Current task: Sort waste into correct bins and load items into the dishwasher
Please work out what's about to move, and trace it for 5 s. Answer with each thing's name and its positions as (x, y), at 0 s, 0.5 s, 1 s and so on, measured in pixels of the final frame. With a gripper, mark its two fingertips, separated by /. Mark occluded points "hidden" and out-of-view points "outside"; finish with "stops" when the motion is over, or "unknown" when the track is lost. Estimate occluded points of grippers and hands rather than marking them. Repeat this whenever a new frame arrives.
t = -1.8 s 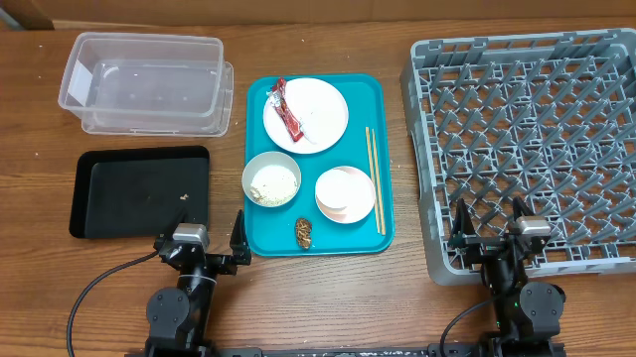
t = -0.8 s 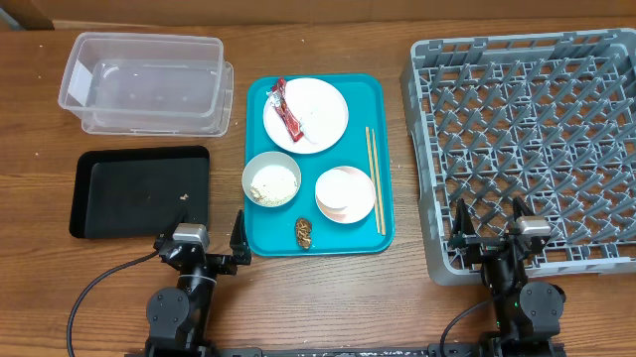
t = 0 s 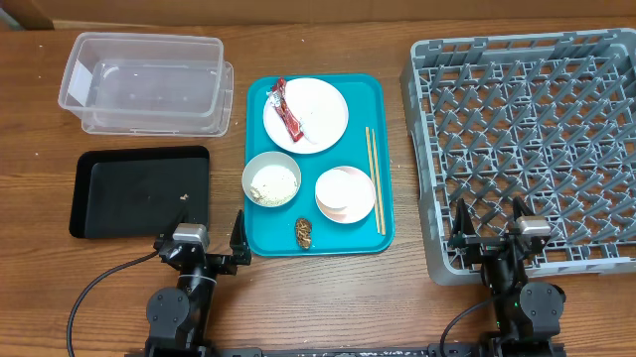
red snack wrapper: (285, 110) (285, 110) (285, 110) (285, 110) (285, 110) (285, 110) (285, 110) (285, 110) (286, 110) (289, 107) (275, 83)
robot's left gripper: (189, 209)/(240, 212) (189, 209)/(240, 212) (189, 209)/(240, 212) (189, 208)/(239, 208) (186, 171)/(239, 167) (187, 171)/(241, 166) (217, 110)/(266, 109) (258, 84)/(302, 84) (272, 105)/(305, 100) (289, 105)/(289, 105) (273, 77)/(273, 77)
robot's right gripper: (461, 200)/(513, 199) (461, 200)/(513, 199) (461, 200)/(513, 199) (462, 199)/(511, 199) (469, 195)/(518, 198) (472, 185)/(526, 195) (463, 185)/(517, 197) (465, 186)/(519, 198) stops

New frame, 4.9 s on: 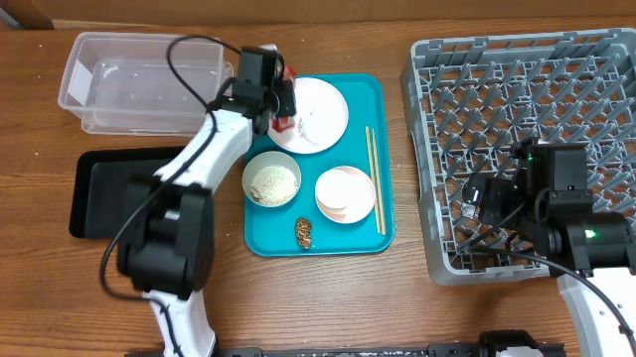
red snack wrapper: (284, 99) (234, 66) (183, 88) (181, 84) (181, 84) (181, 84) (181, 84) (181, 84) hidden hidden hidden
crumpled white napkin: (314, 123) (314, 123) (314, 123) (314, 123) hidden hidden hidden (189, 93) hidden hidden hidden
robot's left gripper: (280, 92)/(280, 92) (202, 50)/(202, 50) (167, 61)/(188, 53) (286, 72)/(316, 76) (302, 117)/(325, 121) (310, 112)/(310, 112) (189, 45)/(190, 45) (174, 83)/(191, 79) (179, 80)/(206, 75) (266, 136)/(294, 138) (311, 183)/(335, 191)

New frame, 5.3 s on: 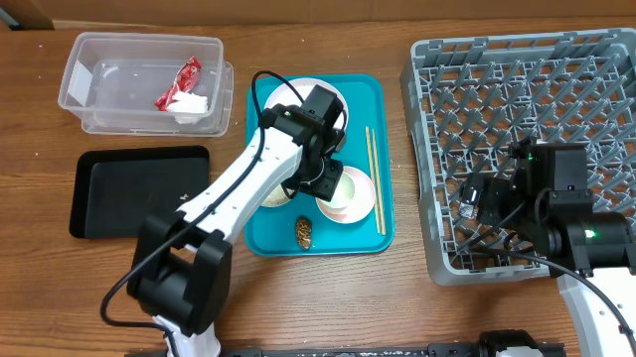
white cup: (337, 189) (344, 165) (360, 113) (376, 101) (383, 105) (390, 109) (390, 109) (391, 112) (392, 114) (397, 118) (399, 121)
robot's left gripper: (311, 187)/(331, 194) (323, 178)/(323, 178) (337, 100)/(337, 100) (355, 98)/(355, 98) (366, 104)/(366, 104) (368, 106)/(368, 106) (369, 106)/(369, 106) (375, 110)/(375, 110) (375, 111)/(375, 111) (380, 114)/(380, 114) (383, 116)/(383, 116)
robot's right gripper: (462, 190)/(515, 203) (462, 191)/(515, 203) (448, 134)/(495, 143) (393, 148)/(415, 125) (394, 148)/(410, 113) (394, 143)/(412, 111) (392, 131)/(414, 98) (394, 142)/(404, 106) stops

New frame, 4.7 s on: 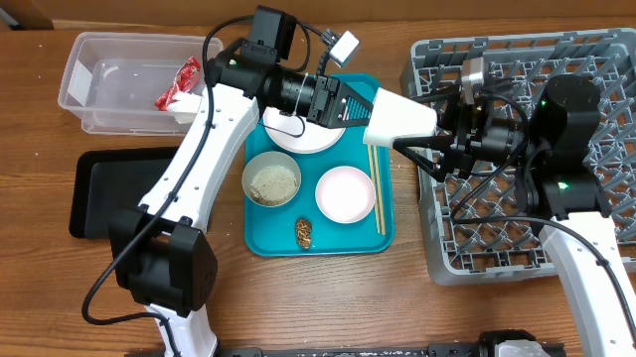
white cup: (399, 120) (399, 121) (398, 127) (417, 134) (534, 134) (619, 174) (629, 206) (625, 203) hidden hidden (624, 202)
robot's left gripper: (383, 117)/(383, 117) (383, 116)/(383, 116) (383, 116)/(383, 116) (328, 121)/(342, 121) (228, 125)/(250, 124) (220, 124)/(242, 124) (221, 124)/(242, 124) (220, 124)/(243, 124) (217, 125)/(246, 125) stops
robot's right gripper: (394, 143)/(403, 107) (395, 140)/(403, 109) (395, 140)/(402, 114) (401, 146)/(419, 139) (540, 115)/(573, 130) outside outside (625, 176)/outside (548, 105)/(586, 136) (383, 163)/(418, 159) (363, 204)/(388, 203)

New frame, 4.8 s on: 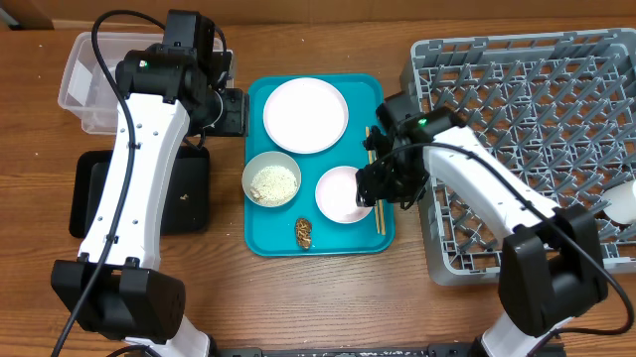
pink bowl: (345, 194) (345, 194) (348, 182) (351, 163) (469, 37) hidden hidden (630, 75) hidden hidden (593, 101)
robot's right gripper: (361, 203)/(390, 200) (370, 203)/(385, 204) (379, 202)/(379, 202) (384, 160)/(384, 160) (533, 43)/(534, 43) outside outside outside (597, 106)/(632, 116) (533, 86)/(581, 100) (393, 149)/(433, 149)

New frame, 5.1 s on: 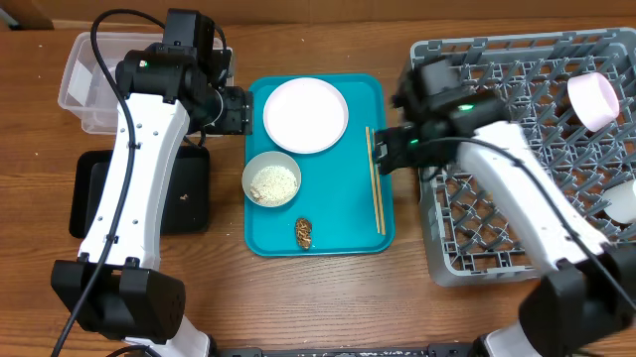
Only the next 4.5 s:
wooden chopstick: (373, 179) (373, 179) (373, 179) (371, 180) (365, 180) (363, 180) (361, 180) (369, 181) (434, 123) (448, 154)
robot's right gripper: (373, 161)/(411, 158) (347, 182)/(382, 177) (345, 192)/(379, 188) (341, 198)/(375, 194) (350, 198)/(368, 198) (359, 200)/(366, 201) (362, 202)/(365, 202) (371, 198)/(372, 198) (439, 152)/(439, 152) (454, 179)/(454, 179)

